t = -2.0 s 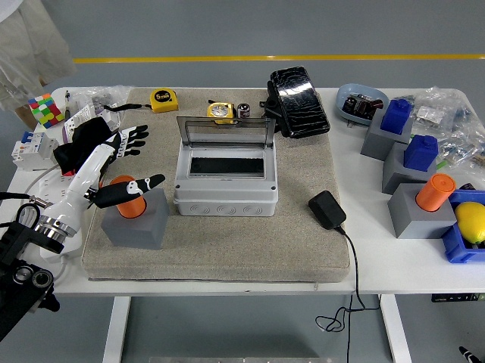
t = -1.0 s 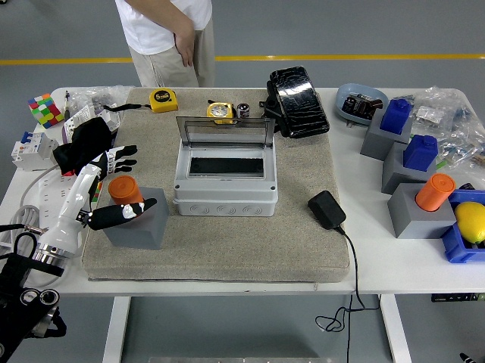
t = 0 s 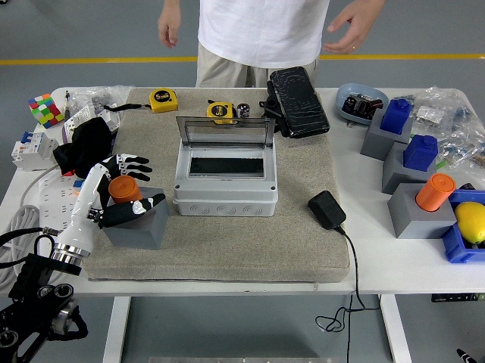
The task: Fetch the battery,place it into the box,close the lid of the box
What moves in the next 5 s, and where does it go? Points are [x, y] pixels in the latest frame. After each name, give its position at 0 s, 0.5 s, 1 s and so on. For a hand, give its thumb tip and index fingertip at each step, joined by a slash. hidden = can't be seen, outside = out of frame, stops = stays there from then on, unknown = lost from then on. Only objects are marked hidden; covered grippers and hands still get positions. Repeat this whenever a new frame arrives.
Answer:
orange cylindrical battery: [127, 197] [125, 200] [126, 202] [134, 185] [188, 165] [222, 164] [231, 164] [230, 166] [227, 170] stops
left robot hand: [165, 196]/[149, 160] [165, 190]/[147, 158] [167, 190]/[147, 170] [178, 175]/[157, 158] [230, 182]/[217, 159] [254, 187]/[257, 162] [262, 182]/[274, 154] [263, 180]/[273, 153] [261, 178]/[272, 153] [272, 177]/[274, 144] [273, 145]/[266, 107]
human hand on the left: [174, 42]/[171, 48] [162, 48]/[162, 54] [145, 41]/[148, 47] [156, 37]/[156, 43] [163, 42]/[162, 49] [164, 44]/[162, 51] [163, 46]/[162, 53] [161, 49]/[161, 55] stops
human hand on the right: [329, 30]/[324, 47] [289, 45]/[279, 52] [271, 95]/[274, 109] [264, 129]/[276, 153] [262, 135]/[276, 160] stops

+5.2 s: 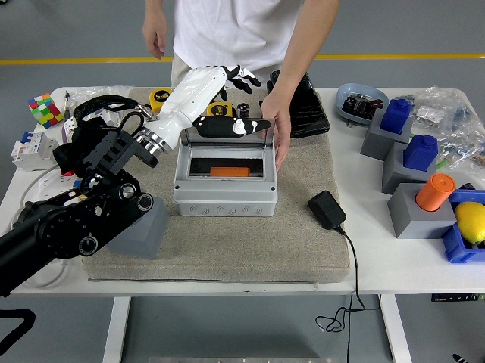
tinted transparent box lid: [226, 132] [226, 135] [226, 142] [227, 151] [227, 160] stops
left robot hand: [271, 124]/[261, 84] [251, 140]/[238, 118] [247, 157]/[238, 133] [242, 170]/[235, 148] [237, 160]/[233, 139] [191, 111]/[188, 95] [121, 78]/[118, 69] [88, 79]/[87, 74] [78, 77]/[78, 74] [73, 72]/[74, 71] [72, 64]/[74, 63]
right robot hand: [474, 361]/[453, 355] [477, 361]/[457, 358] [478, 361]/[458, 355] [478, 361]/[458, 353] [479, 361]/[459, 355] [479, 361]/[459, 353] [480, 361]/[460, 354] [481, 361]/[462, 352] [482, 361]/[464, 349] [481, 361]/[467, 345] [474, 357]/[471, 338]
human hand on the left: [163, 51]/[162, 57] [162, 52]/[161, 59] [164, 52]/[163, 59] [150, 47]/[152, 55] outside outside outside outside outside outside outside
human hand on the right: [263, 136]/[276, 161] [262, 136]/[276, 162] [261, 136]/[276, 161] [260, 137]/[276, 159] [180, 86]/[195, 99] outside outside outside outside outside outside

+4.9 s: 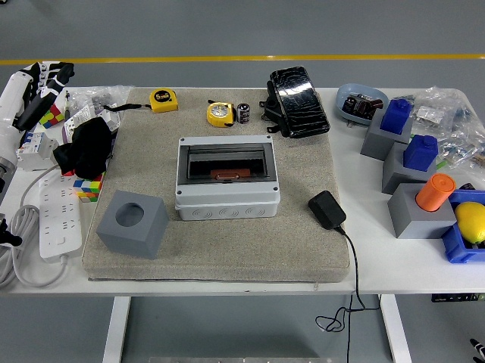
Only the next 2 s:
left robot hand: [72, 67]/[74, 65] [72, 54]/[74, 53] stops

